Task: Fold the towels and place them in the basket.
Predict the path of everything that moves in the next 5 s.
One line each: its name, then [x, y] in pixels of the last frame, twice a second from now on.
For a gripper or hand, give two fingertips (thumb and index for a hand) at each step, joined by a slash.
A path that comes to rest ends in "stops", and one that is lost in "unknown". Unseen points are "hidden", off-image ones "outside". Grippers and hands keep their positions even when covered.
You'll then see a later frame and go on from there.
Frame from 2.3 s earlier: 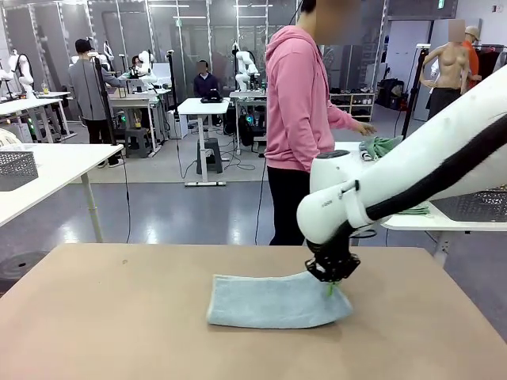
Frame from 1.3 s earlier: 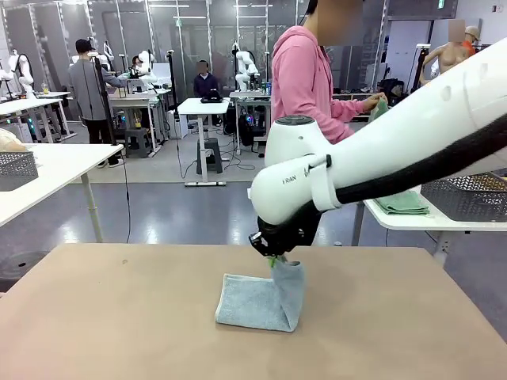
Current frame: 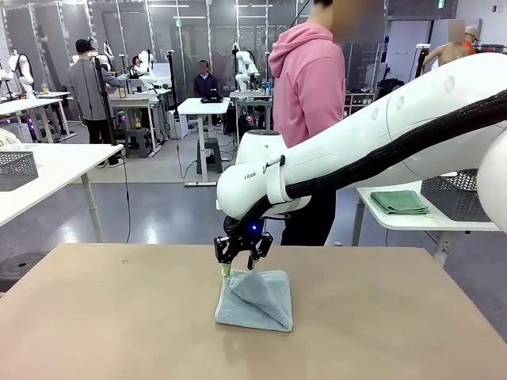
hand on the left: outside outside outside outside outside outside outside outside outside [379, 174]/[384, 180] [351, 195]/[351, 201]
robot's right gripper: [250, 270]/[226, 273] [252, 267]/[219, 271] [250, 275]/[215, 278] [248, 273]/[214, 276] [248, 273]/[214, 276] [248, 273]/[214, 276] [277, 264]/[241, 262] [319, 282]/[290, 269] [310, 297]/[287, 278] [301, 302]/[280, 282] [294, 304]/[274, 282]

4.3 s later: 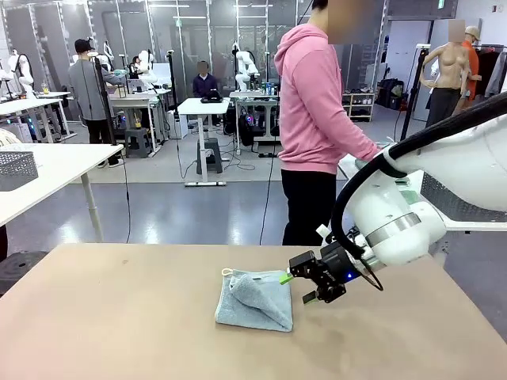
light blue towel: [254, 301] [253, 301] [252, 301] [248, 300] [242, 299] [242, 298] [246, 298] [286, 298] [360, 301] [400, 303] [409, 304]
green towel: [379, 171] [377, 168] [375, 165] [375, 165] [375, 166] hidden hidden [371, 175] [376, 173] [391, 181] [400, 197]
hand on the left: [391, 165]/[398, 172] [362, 186]/[364, 193] [334, 207]/[330, 214] [325, 218]/[321, 225] [322, 223]/[318, 230] [299, 226]/[294, 234] outside outside [388, 170]/[391, 176] [406, 180]/[412, 185] [395, 204]/[399, 211]
hand on the right: outside outside [367, 148]/[375, 150] [373, 149]/[381, 149] [381, 151]/[390, 149] outside outside outside outside outside outside
robot's right gripper: [303, 302]/[281, 282] [297, 303]/[277, 281] [284, 301]/[272, 287] [275, 302]/[268, 292] [267, 298]/[266, 296] [268, 295]/[267, 294] [268, 296]/[267, 295] [306, 292]/[305, 291] [387, 295]/[386, 294] [432, 292]/[425, 290] [455, 289]/[425, 279]

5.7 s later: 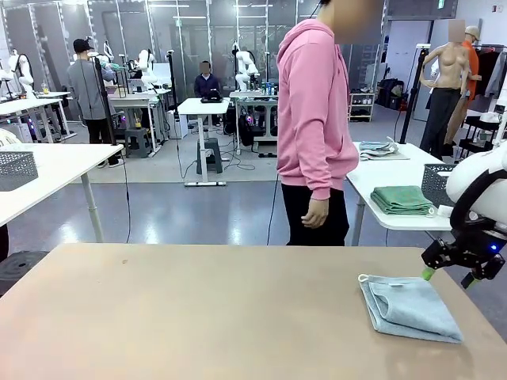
cream towel: [379, 153] [379, 153] [379, 153] [362, 157] [322, 167] [281, 177] [250, 191] [233, 209] [230, 199] [227, 266] [226, 315]
hand on the left: [326, 218]/[320, 226] [355, 217]/[349, 225] [349, 215]/[342, 224] [333, 205]/[327, 213] [307, 184]/[302, 191] [281, 162]/[278, 170] [248, 158]/[247, 165] [206, 177]/[206, 185] [160, 132]/[155, 145] [166, 196]/[162, 215] [174, 252]/[172, 271]
hand on the right: outside outside outside [348, 151]/[356, 153] [319, 149]/[325, 153] [289, 148]/[295, 153] [272, 158]/[276, 165] [272, 185]/[275, 194] [298, 135]/[299, 148] [295, 202]/[296, 219] [293, 253]/[295, 271]
robot's right gripper: [462, 287]/[427, 277] [463, 287]/[427, 277] [476, 268]/[439, 258] outside outside outside stops

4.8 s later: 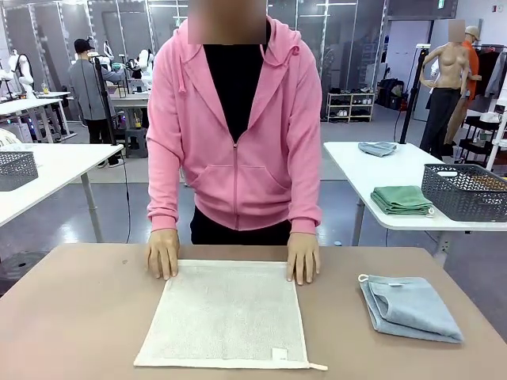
hand on the left: [177, 255]/[174, 276] [170, 248]/[167, 264] [164, 241]/[161, 251] [201, 240]/[197, 249] [251, 236]/[246, 245] [309, 203]/[304, 212] [345, 170]/[340, 180] outside outside outside [365, 142]/[366, 148]
hand on the right: [289, 261]/[289, 281] [298, 242]/[304, 256] [307, 222]/[318, 231] [307, 206]/[317, 213] [305, 191]/[311, 197] [301, 183]/[303, 188] outside outside [261, 165]/[262, 172] outside [249, 162]/[250, 169]
robot's left gripper: outside outside outside outside outside [13, 159]/[16, 135] [70, 263]/[84, 224] [72, 270]/[86, 231] [76, 278]/[91, 239] [104, 335]/[121, 291] [143, 353]/[157, 312]
robot's right gripper: outside outside outside outside outside [429, 179]/[418, 220] [365, 264]/[367, 312] [362, 281]/[365, 330] [360, 290]/[364, 339] [326, 327]/[328, 372] [310, 348]/outside

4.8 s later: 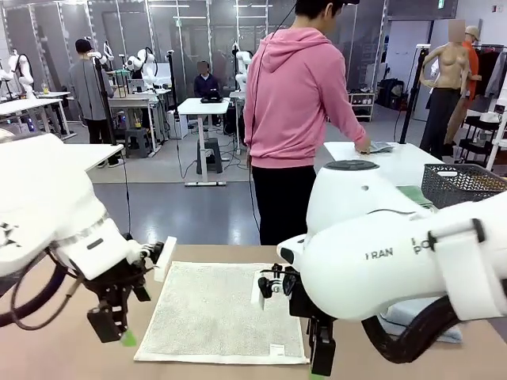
gray-blue towel: [375, 147] [366, 146] [351, 147] [341, 149] [350, 133] [357, 138] [355, 158] [400, 134] [400, 151] [382, 171] [380, 171]
hand on the left: [366, 148]/[368, 154] [364, 133]/[363, 140] [360, 121]/[359, 128] [357, 112]/[360, 117] [358, 126]/[359, 135] [371, 135]/[374, 145] [385, 139]/[387, 148] [416, 101]/[419, 108] [401, 136]/[401, 144] [372, 172]/[369, 182] [369, 167]/[367, 175]
hand on the right: [249, 162]/[250, 169] outside outside [345, 108]/[353, 108] [354, 98]/[361, 94] [364, 95]/[372, 92] [364, 120]/[371, 120] [384, 99]/[390, 97] outside outside outside
robot's left gripper: [132, 342]/[148, 300] [149, 370]/[162, 330] [151, 373]/[162, 333] outside/[151, 342] outside/[150, 348] outside/[149, 352] outside/[150, 357] [148, 368]/[149, 363] [149, 367]/[149, 362] [153, 356]/[153, 354] [164, 328]/[165, 328]
robot's right gripper: [313, 340]/outside [308, 350]/outside [304, 351]/outside [305, 353]/outside [303, 353]/outside [304, 353]/outside [300, 358]/outside [299, 355]/[300, 376] [300, 368]/[300, 370] [296, 361]/[296, 361] [298, 341]/[298, 341]

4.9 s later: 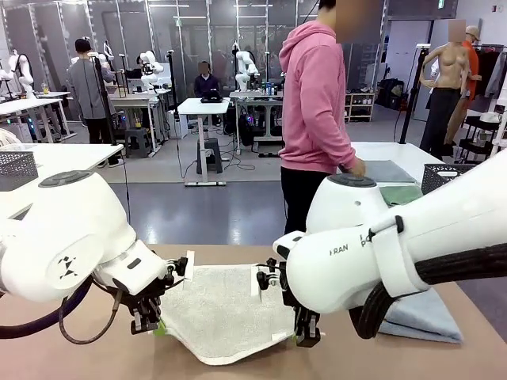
cream towel: [227, 310] [228, 310] [228, 304] [228, 297] [227, 293] stops
gray-blue towel: [379, 171] [383, 169] [387, 169] [389, 171] [389, 171] [384, 169] [379, 166] hidden hidden hidden hidden
hand on the left: [364, 169]/[360, 177] [392, 160]/[393, 167] [413, 157]/[417, 163] [411, 167]/[412, 173] [405, 174]/[402, 181] outside [349, 197]/[345, 205] outside outside outside [369, 173]/[368, 178]
robot's left gripper: [164, 330]/[164, 330] [163, 330]/[163, 329] [164, 328]/[164, 327] [163, 285]/[163, 285] [168, 266]/[168, 265] [169, 261]/[170, 261] [170, 259]/[170, 259] [174, 262]/[174, 261] [170, 266]/[171, 263] [172, 267]/[174, 254] [170, 265]/[172, 251]
robot's right gripper: [297, 345]/[297, 345] [301, 340]/[301, 340] [301, 336]/[301, 336] [292, 286]/[292, 286] [282, 270]/[282, 270] [284, 261]/[284, 261] [282, 260]/[282, 260] [281, 261]/[281, 261] [285, 264]/[285, 265] [280, 256]/[278, 267] [278, 250]/[275, 263]

